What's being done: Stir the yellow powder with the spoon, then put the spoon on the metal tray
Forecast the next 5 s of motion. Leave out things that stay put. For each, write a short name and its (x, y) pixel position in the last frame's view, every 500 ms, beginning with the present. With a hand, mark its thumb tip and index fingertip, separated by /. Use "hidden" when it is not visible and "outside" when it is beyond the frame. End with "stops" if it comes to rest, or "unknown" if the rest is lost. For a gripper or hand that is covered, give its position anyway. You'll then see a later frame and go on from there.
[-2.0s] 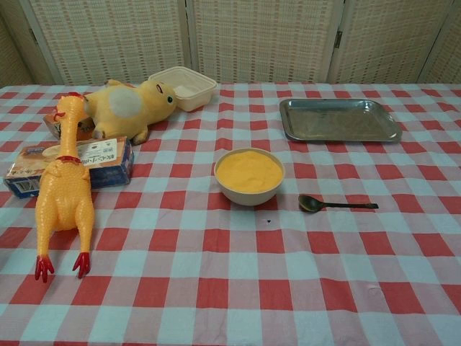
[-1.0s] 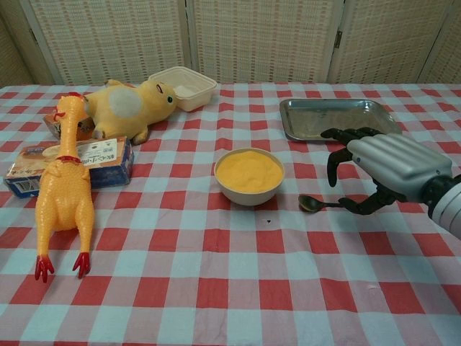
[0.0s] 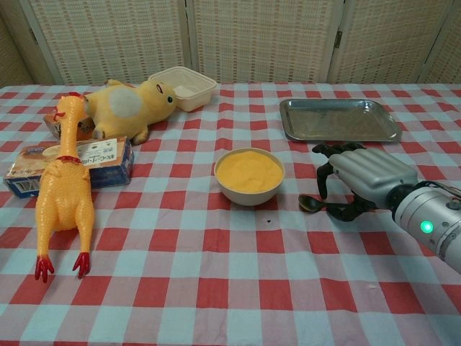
dark metal spoon: (336, 205) (336, 206) (337, 206) (336, 204) (332, 161) (274, 155) (259, 164) stops
right robot hand: (328, 209)/(323, 198) (327, 210)/(325, 202) (326, 210)/(326, 204) (326, 207)/(325, 202) (322, 164)/(321, 158) (269, 159)/(268, 153) (254, 163)/(250, 157) (278, 148)/(272, 140) (303, 147)/(298, 139) (298, 152)/(295, 144) (290, 153)/(288, 147)

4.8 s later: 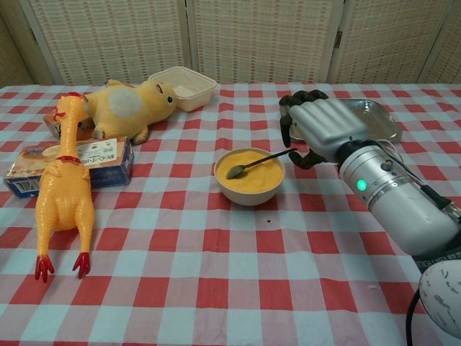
dark metal spoon: (259, 162) (259, 162) (259, 161) (257, 159) (256, 154) (264, 152) (276, 151) (264, 152) (273, 159) (271, 140) (259, 153)
right robot hand: (290, 154)/(287, 146) (291, 153)/(288, 147) (291, 153)/(289, 148) (290, 154)/(291, 150) (290, 151)/(292, 147) (300, 146)/(301, 142) (312, 144)/(314, 140) (298, 143)/(300, 139) (310, 150)/(312, 146) (307, 131)/(309, 127) (292, 143)/(294, 138)

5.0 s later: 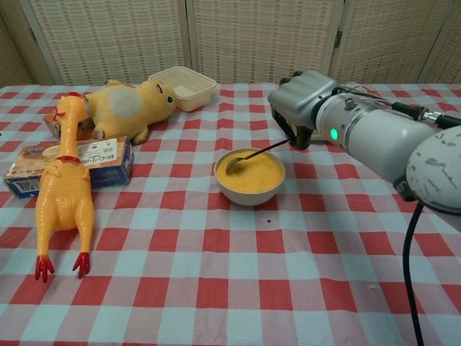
dark metal spoon: (259, 153) (280, 156) (274, 143) (296, 159) (272, 151) (268, 147) (282, 157) (278, 162) (264, 158) (257, 149) (256, 154)
right robot hand: (292, 143)/(294, 138) (317, 147)/(318, 142) (311, 133)/(314, 129) (332, 147)/(334, 143) (307, 140)/(309, 136) (302, 137)/(304, 132) (317, 145)/(319, 140) (310, 147)/(311, 143) (293, 142)/(293, 138) (290, 138)/(291, 133) (288, 143)/(289, 138)

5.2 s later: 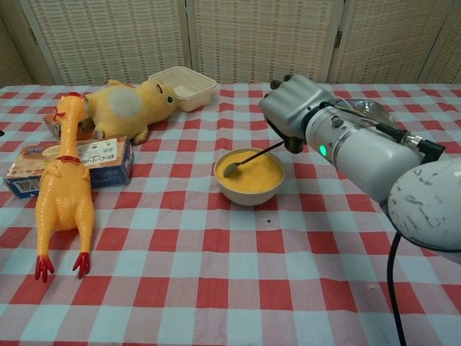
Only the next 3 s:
dark metal spoon: (254, 156) (275, 162) (284, 141) (310, 116) (331, 112) (327, 128) (328, 125)
right robot hand: (287, 145)/(287, 140) (310, 147)/(310, 142) (317, 132)/(318, 127) (342, 118)/(344, 112) (365, 114)/(365, 107) (366, 118)/(362, 101) (353, 114)/(344, 66)

